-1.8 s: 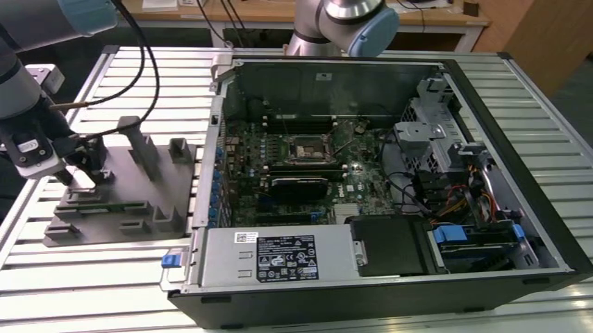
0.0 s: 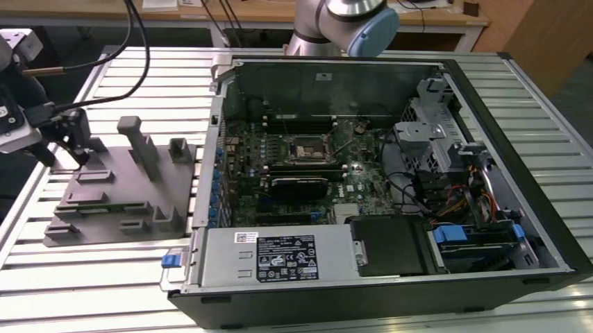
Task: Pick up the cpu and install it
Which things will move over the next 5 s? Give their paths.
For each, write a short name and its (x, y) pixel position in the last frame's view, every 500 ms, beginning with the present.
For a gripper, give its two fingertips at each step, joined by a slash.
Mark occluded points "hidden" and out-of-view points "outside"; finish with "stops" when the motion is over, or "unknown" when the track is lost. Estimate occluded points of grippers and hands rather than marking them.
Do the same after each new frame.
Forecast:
silver square CPU: (66, 162) (60, 155) (54, 149) (46, 141) (36, 131) (23, 117) (14, 106) (10, 98) (19, 98) (28, 98) (37, 98)
black two-finger gripper: (50, 164)/(82, 160) (43, 157)/(77, 154) (36, 151)/(72, 147) (28, 143)/(66, 139) (17, 131)/(57, 129) (4, 118)/(45, 115) (0, 107)/(38, 104) (1, 99)/(34, 96) (8, 99)/(43, 96) (14, 98)/(52, 96) (20, 98)/(61, 95)

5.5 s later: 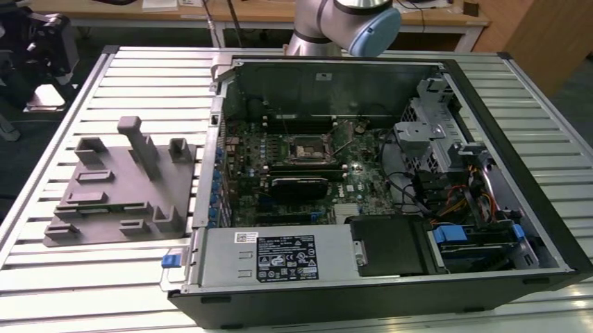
silver square CPU: (46, 98) (55, 97) (63, 97) (70, 97) (73, 96) (75, 94) (77, 93) (80, 92) (84, 92) (88, 92) (90, 92)
black two-finger gripper: (27, 98)/(69, 95) (35, 98)/(78, 95) (43, 98)/(85, 95) (50, 97)/(93, 95) (53, 96)/(95, 94) (55, 95)/(97, 92) (58, 94)/(100, 91) (60, 93)/(102, 90) (64, 93)/(106, 90) (68, 93)/(109, 91) (70, 93)/(111, 91)

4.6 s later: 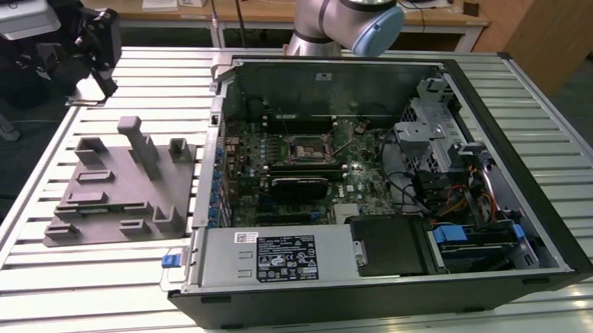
silver square CPU: (89, 92) (90, 92) (92, 92) (94, 93) (97, 93) (100, 93) (102, 93) (108, 93) (118, 93) (128, 93) (138, 93)
black two-finger gripper: (69, 93)/(110, 91) (70, 93)/(112, 91) (72, 93)/(113, 91) (75, 93)/(116, 92) (77, 93)/(118, 92) (80, 93)/(121, 92) (83, 93)/(123, 92) (88, 94)/(129, 92) (99, 94)/(139, 92) (109, 94)/(149, 93) (120, 94)/(159, 93)

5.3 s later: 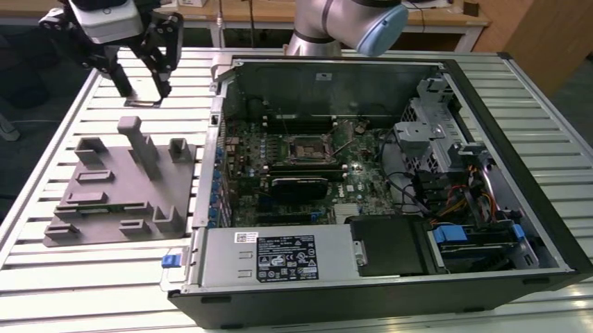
silver square CPU: (145, 93) (157, 93) (169, 93) (181, 93) (193, 93) (204, 93) (216, 93) (227, 94) (238, 94) (249, 94) (259, 94)
black two-finger gripper: (126, 94)/(165, 93) (139, 94)/(177, 93) (152, 94)/(190, 94) (163, 94)/(201, 94) (175, 94)/(213, 94) (187, 95)/(224, 94) (198, 95)/(235, 94) (209, 95)/(246, 95) (220, 96)/(257, 96) (231, 96)/(269, 97) (240, 96)/(279, 97)

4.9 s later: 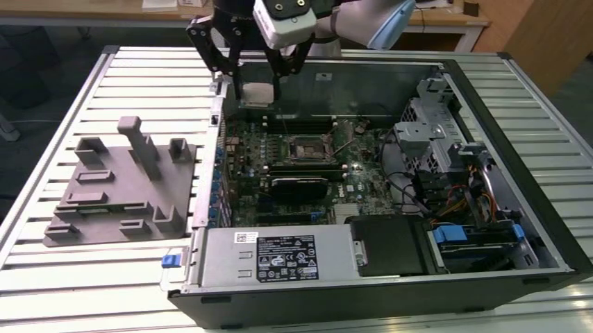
silver square CPU: (258, 94) (265, 94) (272, 95) (276, 95) stops
black two-finger gripper: (239, 96)/(277, 97) (246, 97)/(284, 97) (254, 97)/(292, 98) (258, 97)/(296, 98) (258, 97)/(296, 99) (258, 97)/(296, 101) (258, 96)/(296, 102) stops

